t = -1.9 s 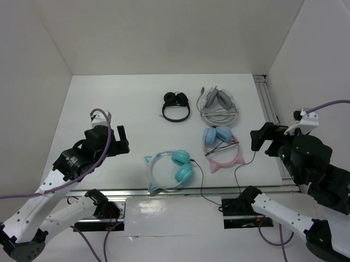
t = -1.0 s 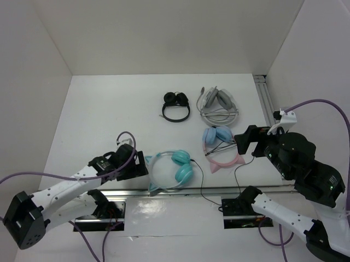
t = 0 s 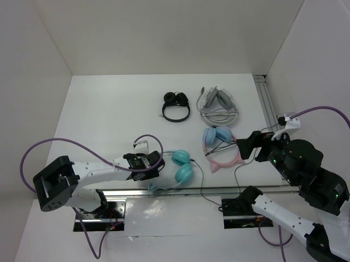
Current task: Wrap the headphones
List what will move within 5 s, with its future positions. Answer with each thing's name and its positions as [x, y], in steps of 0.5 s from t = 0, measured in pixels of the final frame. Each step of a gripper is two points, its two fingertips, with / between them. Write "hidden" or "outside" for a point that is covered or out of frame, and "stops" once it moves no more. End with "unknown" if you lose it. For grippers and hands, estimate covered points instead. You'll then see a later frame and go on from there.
teal cat-ear headphones with cable: [170, 170] [169, 170] [147, 150] [130, 124] [113, 104] [105, 104] [94, 102] [97, 110] [143, 135] [162, 156] [161, 172]
robot's left gripper: [141, 175]/[154, 173] [149, 175]/[149, 174] [131, 166]/[132, 166] [102, 125]/[103, 125] [87, 108]/[88, 108] [78, 109]/[79, 108] [67, 107]/[68, 106] [70, 115]/[71, 115] [117, 130]/[118, 130] [148, 141]/[148, 141] [149, 151]/[150, 151]
robot's right gripper: [237, 139]/[258, 137] [237, 140]/[258, 137] [226, 141]/[245, 137] [181, 142]/[195, 132] [170, 143]/[183, 130] [175, 133]/[184, 127] [184, 136]/[184, 136] [187, 137]/[187, 137] [192, 116]/[192, 116] [179, 128]/[179, 128] [184, 124]/[184, 124]

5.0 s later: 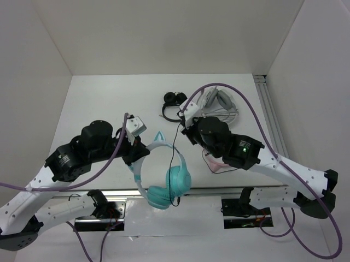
teal cat-ear headphones with cable: [161, 172] [151, 159] [138, 138] [114, 108] [114, 98] [117, 96] [134, 106] [140, 137] [146, 153] [155, 170] [150, 168]
robot's left gripper: [149, 150]/[149, 151] [130, 141]/[131, 141] [119, 129]/[120, 129] [96, 113]/[97, 113] [91, 104]/[92, 103] [92, 104]/[92, 104] [105, 107]/[106, 106] [117, 131]/[118, 131] [123, 143]/[124, 143] [138, 157]/[138, 157] [133, 152]/[133, 152]
robot's right gripper: [185, 124]/[185, 124] [178, 131]/[178, 131] [158, 156]/[158, 156] [151, 170]/[151, 170] [145, 200]/[145, 198] [145, 222]/[143, 217] [144, 216]/[144, 216] [148, 176]/[148, 176] [161, 154]/[161, 154] [174, 118]/[174, 118] [182, 105]/[182, 105]

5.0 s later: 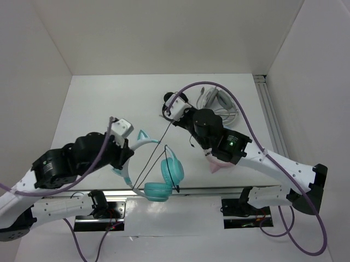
teal cat-ear headphones with cable: [150, 168] [139, 158] [141, 143] [143, 125] [142, 122] [141, 121] [142, 121] [142, 121] [126, 114] [129, 115] [136, 130]
robot's left gripper: [133, 151]/[133, 152] [118, 143]/[119, 144] [119, 131]/[119, 132] [117, 119]/[118, 119] [115, 117]/[116, 117] [115, 116]/[115, 116] [115, 116]/[116, 116] [114, 116]/[115, 116] [100, 115]/[101, 115] [101, 118]/[102, 118] [112, 129]/[113, 129]
robot's right gripper: [182, 105]/[182, 105] [165, 116]/[165, 116] [154, 142]/[154, 142] [148, 150]/[149, 147] [146, 148]/[148, 141] [148, 143]/[153, 136] [147, 145]/[151, 138] [148, 145]/[148, 144] [145, 158]/[146, 157] [143, 185]/[143, 184] [146, 174]/[147, 173]

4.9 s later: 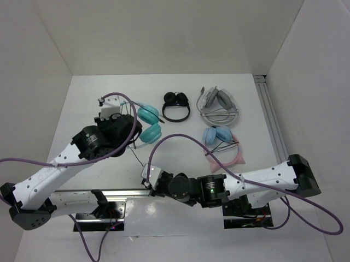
teal cat-ear headphones with cable: [134, 126] [147, 151] [149, 164] [154, 168] [154, 161] [145, 169] [143, 164] [133, 141] [120, 119] [119, 121] [125, 144]
robot's left gripper: [108, 125]/[109, 125] [122, 140]/[123, 140] [132, 150]/[133, 151] [139, 153]/[139, 153] [136, 146]/[137, 147] [127, 156]/[128, 156] [126, 152]/[127, 153] [110, 140]/[111, 140] [94, 128]/[95, 128] [97, 125]/[97, 125] [104, 159]/[105, 159]
robot's right gripper: [144, 178]/[145, 176] [155, 158]/[156, 157] [166, 145]/[167, 144] [167, 139]/[167, 138] [170, 132]/[170, 131] [190, 114]/[193, 109] [192, 106]/[209, 92] [198, 94]/[221, 87] [187, 119]/[207, 110] [184, 126]/[203, 116] [185, 127]/[204, 116]

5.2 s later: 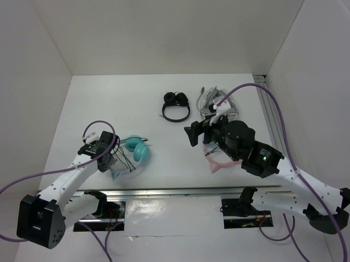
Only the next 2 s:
robot's left gripper: [107, 166]/[108, 166] [110, 171]/[116, 166] [108, 161]/[123, 148] [85, 155]/[103, 151] unknown
robot's right gripper: [185, 127]/[204, 117] [185, 128]/[204, 118] [181, 131]/[199, 121] [219, 141]/[237, 134] unknown

